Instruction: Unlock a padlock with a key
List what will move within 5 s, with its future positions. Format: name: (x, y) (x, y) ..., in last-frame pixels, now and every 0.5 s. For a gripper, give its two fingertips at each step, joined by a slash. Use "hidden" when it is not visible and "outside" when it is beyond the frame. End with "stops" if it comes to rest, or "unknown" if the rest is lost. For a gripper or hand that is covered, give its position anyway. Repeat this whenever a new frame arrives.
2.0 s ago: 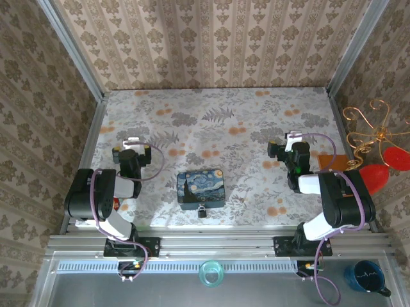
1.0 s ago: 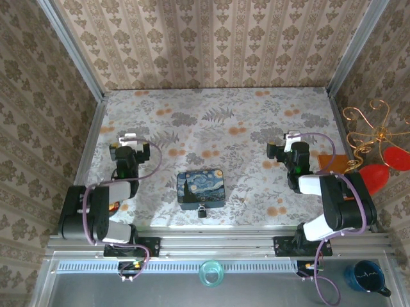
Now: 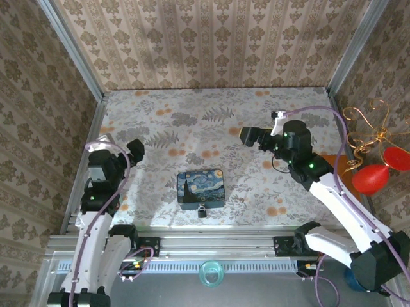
robot's left gripper: (115, 150)/(135, 140) (147, 157)/(169, 156) (157, 164)/(177, 164) (167, 170)/(188, 173) (167, 171)/(188, 172) (167, 170)/(188, 171) (167, 170)/(188, 171) (167, 169)/(188, 170) (167, 169)/(188, 170) (169, 165)/(190, 169) (186, 155)/(202, 169)
robot's right gripper: (246, 125)/(266, 127) (227, 141)/(251, 140) (240, 157)/(264, 158) (247, 178)/(268, 179) (241, 191)/(255, 192) (236, 196)/(246, 197) (238, 199)/(245, 200) (243, 199)/(244, 199) (241, 191)/(241, 191) (237, 178)/(238, 178) (221, 152)/(221, 152)

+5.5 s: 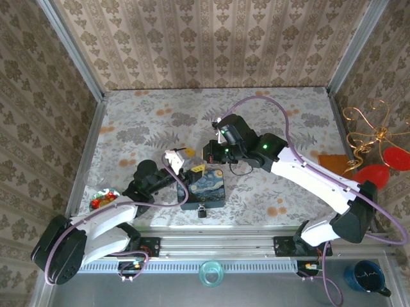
small silver keys on a ring: (201, 157) (198, 157) (197, 157) (196, 156) (195, 155) (199, 155) (205, 156) (211, 158) (214, 158) stops
robot's left gripper: (196, 152)/(205, 164) (199, 153)/(203, 160) (198, 153)/(201, 156) (198, 152)/(199, 154) (199, 153)/(199, 153) (201, 151)/(201, 152) (207, 146)/(207, 147) (214, 152)/(214, 152) stops
robot's right gripper: (204, 151)/(204, 151) (199, 152)/(200, 152) (198, 152)/(198, 152) (196, 151)/(196, 151) (196, 149)/(196, 149) (197, 142)/(204, 144) (211, 142)/(218, 144) (215, 148)/(221, 151) (216, 147)/(221, 150) (217, 148)/(221, 151) (216, 150)/(218, 151)

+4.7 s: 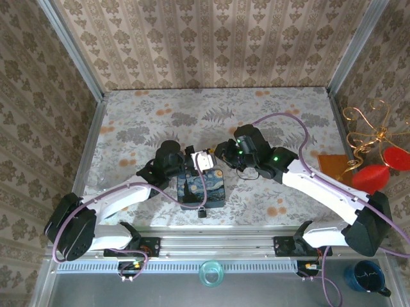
small silver keys on a ring: (215, 157) (215, 157) (222, 153) (211, 145) (206, 140) (208, 140) (206, 139) (207, 139) (207, 139) (206, 139) (204, 138)
robot's left gripper: (217, 153)/(217, 153) (216, 152)/(216, 153) (209, 143)/(213, 151) (189, 135)/(196, 136) (200, 133)/(202, 129) (205, 133)/(206, 129) (207, 133)/(208, 131) (209, 133)/(209, 132) (205, 131)/(206, 131) (205, 131)/(205, 131) (204, 128)/(204, 128)
robot's right gripper: (216, 149)/(220, 152) (217, 150)/(217, 150) (225, 145)/(225, 145) (216, 140)/(216, 140) (211, 138)/(211, 138) (213, 138)/(213, 139) (212, 137)/(212, 137) (211, 135)/(214, 138) (210, 130)/(215, 135) (206, 131)/(209, 133) (203, 134)/(206, 136)

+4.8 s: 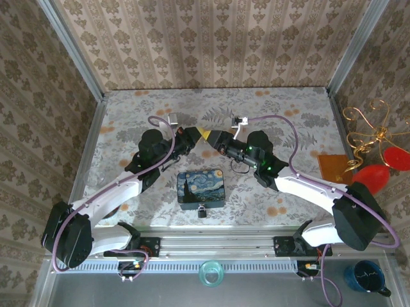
blue Starry Night tin box: (201, 189) (201, 189) (201, 189) (201, 189) (201, 189) (201, 189) (201, 179) (202, 161) (202, 156) (202, 152) (202, 150)
small black padlock: (202, 212) (202, 212) (202, 212) (202, 212) (202, 212) (202, 212) (202, 201) (202, 182) hidden hidden hidden
small silver keys on a ring: (206, 139) (202, 138) (201, 139) (222, 152) (225, 157) stops
robot's left gripper: (204, 130)/(204, 130) (204, 128)/(204, 128) (204, 129)/(204, 129) (180, 146)/(191, 143) (170, 184)/(194, 190) (174, 198)/(197, 207) (177, 194)/(199, 199) (177, 174)/(198, 175) (180, 158)/(200, 159) (191, 169)/(207, 169) (197, 168)/(211, 168)
robot's right gripper: (205, 131)/(208, 133) (204, 134)/(205, 135) (204, 136)/(205, 136) (224, 147)/(225, 147) (227, 150)/(228, 151) (227, 150)/(227, 150) (227, 150)/(227, 151) (227, 150)/(227, 151) (228, 153)/(228, 154) stops

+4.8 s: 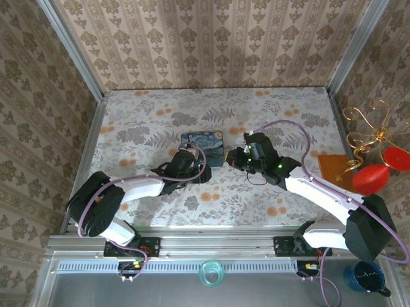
blue Starry Night tin box: (202, 150) (202, 150) (202, 150) (202, 149) (202, 149) (198, 147) (195, 146) stops
small black padlock: hidden hidden hidden hidden hidden (195, 163) (192, 159) (194, 157) (195, 155) stops
small silver keys on a ring: (225, 161) (225, 161) (225, 161) (224, 160) (220, 161) (210, 166) (202, 168) (201, 167) (202, 164) stops
robot's left gripper: (195, 171)/(210, 171) (199, 168)/(210, 168) (201, 167)/(209, 167) (205, 167)/(208, 167) (206, 167)/(208, 167) (191, 160)/(192, 159) (191, 158)/(192, 157) (193, 156)/(194, 155) stops
robot's right gripper: (228, 154)/(228, 155) (228, 155)/(229, 156) (228, 156)/(229, 156) (226, 155)/(227, 155) (224, 157)/(225, 157) (213, 166)/(213, 166) (205, 167)/(205, 167) (203, 166)/(203, 166) (204, 163)/(205, 163) (204, 162)/(204, 162) (204, 160)/(204, 160)

